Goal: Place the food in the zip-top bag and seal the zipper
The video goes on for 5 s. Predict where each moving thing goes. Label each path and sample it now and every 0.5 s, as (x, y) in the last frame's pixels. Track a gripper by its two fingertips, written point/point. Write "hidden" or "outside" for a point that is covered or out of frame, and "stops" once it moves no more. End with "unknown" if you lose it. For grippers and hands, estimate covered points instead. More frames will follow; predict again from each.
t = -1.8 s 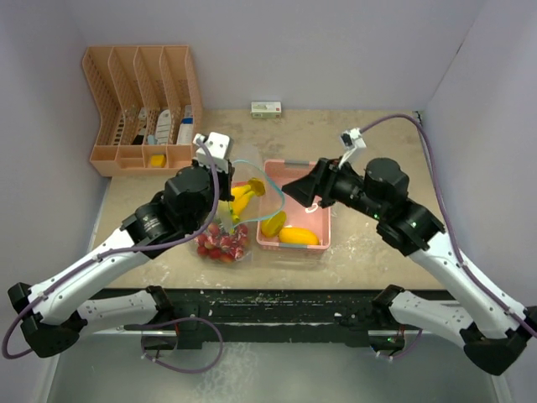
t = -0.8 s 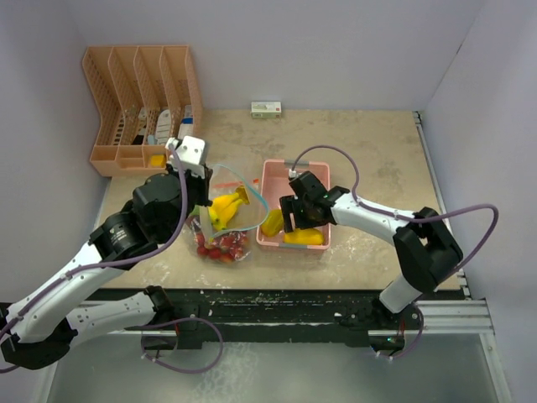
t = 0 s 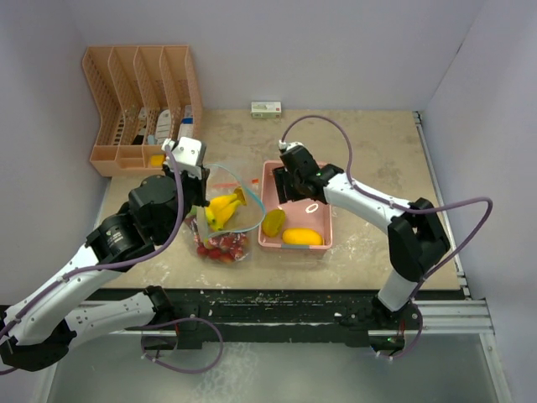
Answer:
clear zip-top bag with blue zipper: (230, 200) (226, 201) (227, 201) (227, 201) (235, 200) (243, 200) stops
yellow banana bunch: (225, 208) (221, 213) (223, 212) (223, 212) (228, 208) (231, 205) (235, 206) (237, 205) stops
yellow star fruit: (273, 223) (273, 223) (273, 223) (278, 223) (296, 205) (289, 194) (269, 189) (253, 190) (241, 194) stops
robot's left gripper: (208, 168)/(208, 168) (209, 168)/(209, 168) (209, 169)/(209, 169) (209, 170)/(209, 170) (220, 170)/(220, 170) (240, 173)/(240, 173) (242, 174)/(242, 174) (244, 174)/(244, 174) (241, 172)/(241, 172) (241, 172)/(241, 172) (236, 170)/(236, 170)
robot's right gripper: (282, 198)/(299, 193) (280, 211)/(302, 210) (268, 215)/(289, 216) (277, 215)/(282, 216) (291, 192)/(300, 193) (281, 182)/(288, 179) (251, 185)/(258, 182) (237, 169)/(255, 166) (252, 191)/(274, 183) (278, 227)/(307, 220) (293, 229)/(321, 226)

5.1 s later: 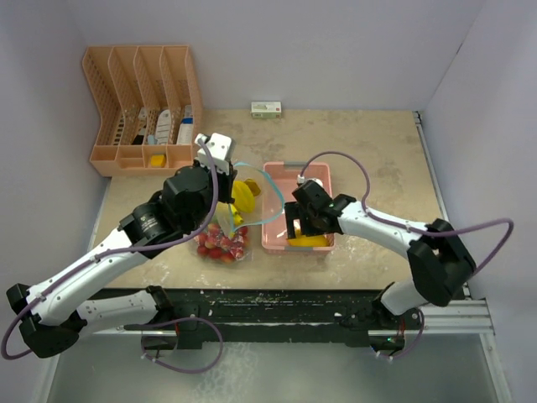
yellow star fruit: (243, 196) (240, 197) (238, 200) (235, 206) (235, 206) (235, 204) (238, 203) (241, 202) (243, 199) (244, 196) hidden
orange-yellow mango: (308, 239) (312, 240) (310, 239) (311, 240) (312, 239) (311, 220) (292, 193) (269, 186) (259, 195) (253, 210) (256, 205)
robot's left gripper: (236, 170)/(236, 170) (232, 170)/(232, 170) (225, 168)/(225, 168) (221, 167)/(221, 167) (221, 167)/(221, 167) (222, 168)/(222, 168) (232, 170)/(232, 170) (237, 171)/(237, 171) (240, 171)/(240, 171) stops
robot's right gripper: (291, 235)/(319, 230) (291, 236)/(312, 228) (284, 225)/(308, 211) (291, 238)/(311, 220) (296, 248)/(311, 237) (293, 212)/(311, 205) (286, 185)/(296, 167) (240, 195)/(251, 181) (243, 181)/(263, 168) (264, 182)/(290, 170) (274, 201)/(274, 201)

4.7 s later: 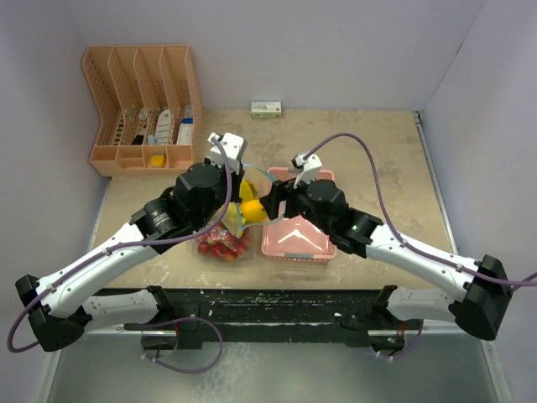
clear zip-top bag with blue zipper: (249, 201) (259, 192) (268, 180) (269, 170) (268, 160) (270, 161) (267, 178) (274, 190) (264, 210) (256, 216) (250, 220)
yellow banana bunch: (238, 206) (251, 192) (260, 181) (263, 176) (267, 172) (266, 180) (257, 202) (264, 213) (256, 229) (249, 232) (243, 233)
yellow star fruit: (244, 196) hidden hidden hidden hidden hidden hidden hidden (271, 239) hidden hidden
orange-yellow mango: (253, 211) (258, 201) (264, 190) (265, 180) (263, 170) (260, 170) (257, 176) (280, 195) (279, 214) (270, 217) (262, 217)
robot's left gripper: (244, 170)/(244, 170) (250, 173)/(250, 173) (236, 179)/(263, 200) (243, 200)/(267, 219) (246, 191)/(271, 203) (253, 187)/(257, 188) (241, 174)/(241, 174) (249, 171)/(249, 171) (239, 185)/(239, 185) (245, 195)/(245, 195) (246, 197)/(246, 197)
robot's right gripper: (261, 199)/(284, 190) (276, 188)/(276, 188) (292, 160)/(292, 160) (286, 139)/(286, 139) (282, 138)/(282, 138) (282, 137)/(282, 137) (291, 150)/(291, 150) (294, 173)/(306, 170) (310, 190)/(321, 170) (273, 196)/(277, 175) (258, 198)/(257, 182)

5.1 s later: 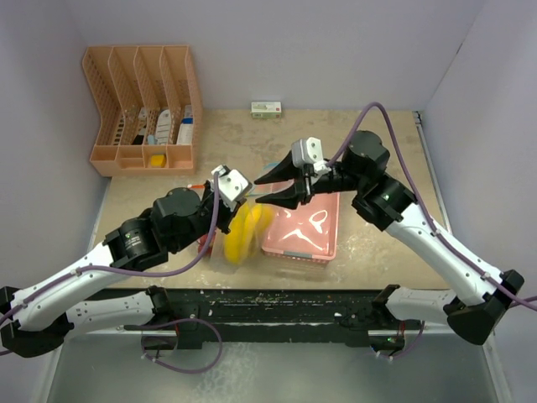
clear zip-top bag with blue zipper: (250, 220) (249, 221) (247, 222) (242, 223) (238, 225) (239, 226) (242, 227) (240, 228) (244, 228) stops
yellow banana bunch: (243, 233) (242, 233) (240, 233) (235, 236) (230, 238) (235, 237) (240, 236) (238, 238) (243, 238) stops
orange-yellow mango: (262, 217) (262, 217) (261, 218) (256, 221) (251, 225) (256, 224) (261, 223) (260, 226) (263, 227) stops
robot's left gripper: (247, 197)/(247, 197) (246, 197)/(246, 197) (246, 196)/(246, 196) (245, 196)/(245, 196) (239, 194)/(239, 194) (243, 194)/(244, 196) (251, 195)/(251, 195) (246, 193)/(246, 193) (235, 188)/(235, 188) (249, 190)/(261, 215) (252, 188)/(266, 216)
robot's right gripper: (256, 198)/(254, 183) (245, 197)/(243, 186) (242, 196)/(241, 188) (240, 191)/(240, 191) (243, 187)/(243, 187) (244, 187)/(244, 187) (245, 190)/(245, 190) (248, 189)/(248, 188) (254, 186)/(254, 186) (255, 191)/(255, 191) (258, 198)/(258, 198)

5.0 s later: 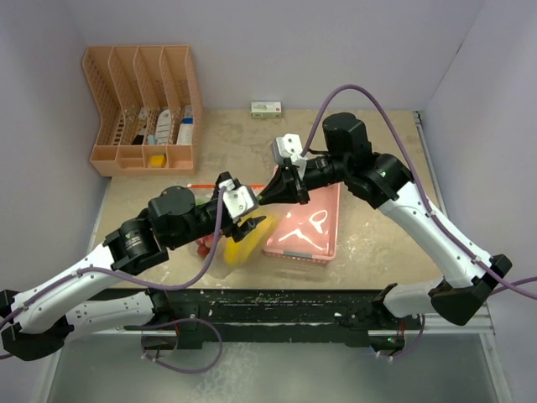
clear zip-top bag with blue zipper: (246, 230) (247, 228) (247, 228) (242, 231) (242, 231) (243, 230) (240, 229) (232, 226) (226, 218) (223, 210) (232, 171)
yellow banana bunch: (246, 239) (247, 237) (248, 236) (243, 240) (243, 241) (243, 240) (241, 238) (235, 233) (223, 227) (214, 219) (222, 184)
yellow star fruit: hidden hidden hidden hidden hidden hidden hidden (240, 245) (230, 243) (220, 235) (233, 199)
orange-yellow mango: (266, 227) (268, 224) (267, 224) (263, 228) (263, 228) (263, 228) (261, 226) (254, 222) (245, 218) (237, 212) (244, 173)
robot's left gripper: (252, 188)/(266, 215) (264, 194)/(269, 204) (267, 200)/(267, 200) (260, 201)/(260, 201) (260, 205)/(260, 205) (264, 203)/(264, 203) (254, 197)/(254, 197) (241, 188)/(241, 188) (223, 173)/(223, 173) (210, 167)/(210, 167) (208, 132)/(208, 132)
robot's right gripper: (259, 199)/(259, 198) (260, 201)/(260, 200) (260, 194)/(260, 194) (257, 196)/(257, 196) (256, 202)/(255, 201) (259, 202)/(259, 201) (256, 195)/(256, 195) (262, 190)/(262, 190) (278, 179)/(278, 178) (282, 177)/(283, 175) (294, 169)/(311, 150)

